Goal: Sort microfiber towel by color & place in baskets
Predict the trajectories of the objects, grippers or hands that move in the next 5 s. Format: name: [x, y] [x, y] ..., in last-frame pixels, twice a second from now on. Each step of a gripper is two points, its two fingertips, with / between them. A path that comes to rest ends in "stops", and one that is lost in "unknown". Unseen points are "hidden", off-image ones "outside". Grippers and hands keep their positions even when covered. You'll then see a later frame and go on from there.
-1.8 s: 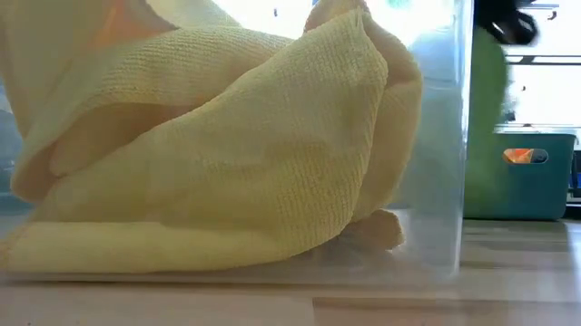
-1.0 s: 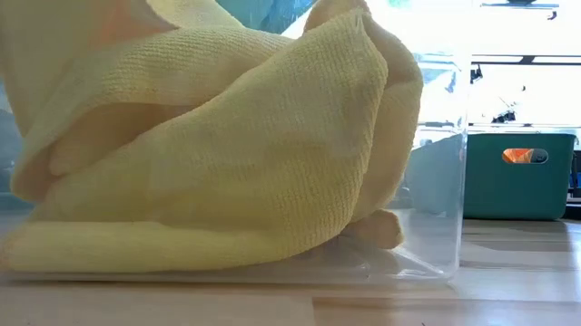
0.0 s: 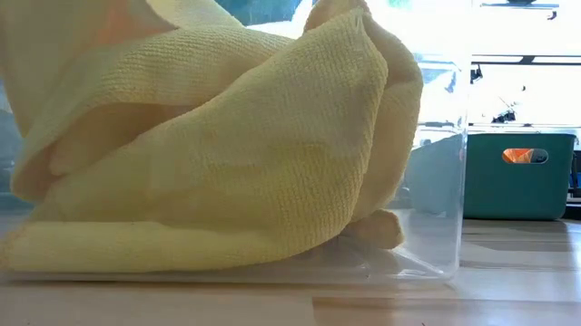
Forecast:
robot's left gripper: outside outside [150, 13]/[151, 13] [115, 83]/[115, 83] [131, 107]/[133, 108] [122, 124]/[137, 125] [127, 107]/[146, 98] outside outside outside outside
robot's right gripper: outside outside outside outside outside outside outside outside outside/[363, 4] outside/[366, 8] outside/[369, 10]

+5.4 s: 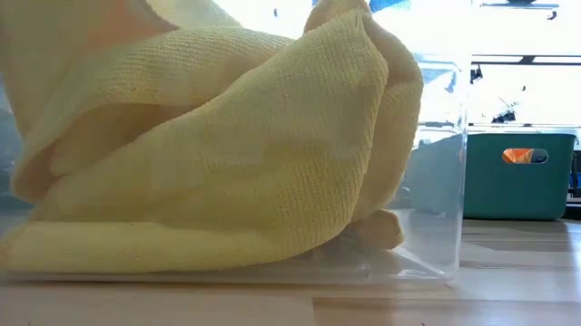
robot's left gripper: outside [140, 88]/[140, 88] [152, 118]/[152, 118] [156, 94]/[156, 94] [120, 123]/[120, 123] [128, 136]/[128, 136] [112, 169]/[112, 169] [139, 140]/[136, 142] [173, 101]/[177, 99] [258, 115]/[266, 112] [260, 173]/[272, 174]
robot's right gripper: outside/[370, 12] outside/[370, 13] [347, 14]/[364, 28] [352, 22]/[368, 34] [351, 25]/[367, 36] [348, 23]/[364, 35] [347, 22]/[364, 36] [345, 19]/[362, 35] [343, 18]/[361, 33] outside/[349, 17] outside/[353, 0]

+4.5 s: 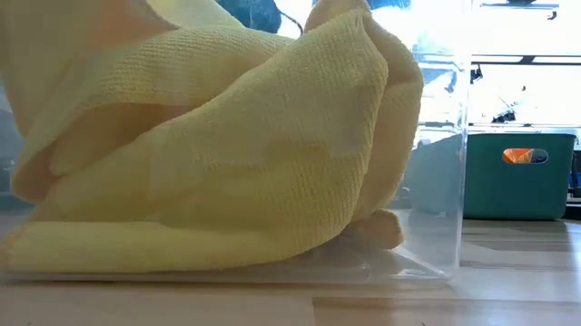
robot's left gripper: [258, 115]/[266, 112] [260, 173]/[272, 174] [240, 184]/[242, 186] [230, 55]/[231, 55] [143, 21]/[143, 21] [108, 128]/[108, 128] [122, 121]/[122, 121] [139, 128]/[146, 128] [150, 94]/[163, 92] [155, 110]/[155, 110] [137, 159]/[137, 159]
robot's right gripper: outside/[349, 17] outside/[353, 0] outside/[353, 0] outside/[353, 0] outside outside outside/[354, 1] outside/[353, 1] outside/[353, 1] outside/[353, 1] outside/[363, 20]

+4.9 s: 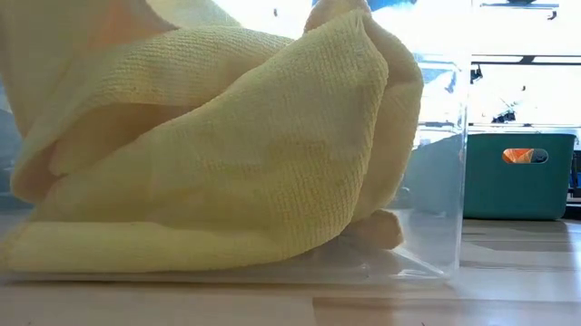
robot's left gripper: [139, 150]/[139, 150] [155, 179]/[155, 179] [171, 171]/[171, 171] [186, 107]/[186, 107] [216, 52]/[216, 52] [204, 12]/[204, 12] [162, 21]/[162, 21] [157, 32]/[157, 32] stops
robot's right gripper: outside/[361, 13] [348, 11]/[366, 34] outside/[364, 25] outside/[353, 14] outside outside outside [470, 6]/[470, 6] [434, 37]/[434, 37] [460, 61]/[460, 61] [479, 41]/[479, 41]

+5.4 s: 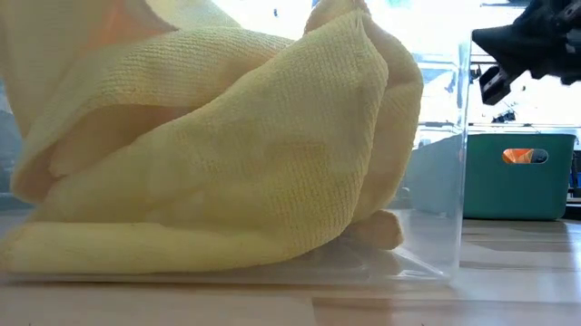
robot's left gripper: [156, 30]/[156, 30] [156, 30]/[156, 30] [156, 30]/[156, 30] [152, 21]/[152, 21] [145, 17]/[145, 17] [130, 30]/[130, 30] stops
robot's right gripper: [475, 34]/[475, 34] [467, 68]/[467, 68] [468, 73]/[468, 73] stops

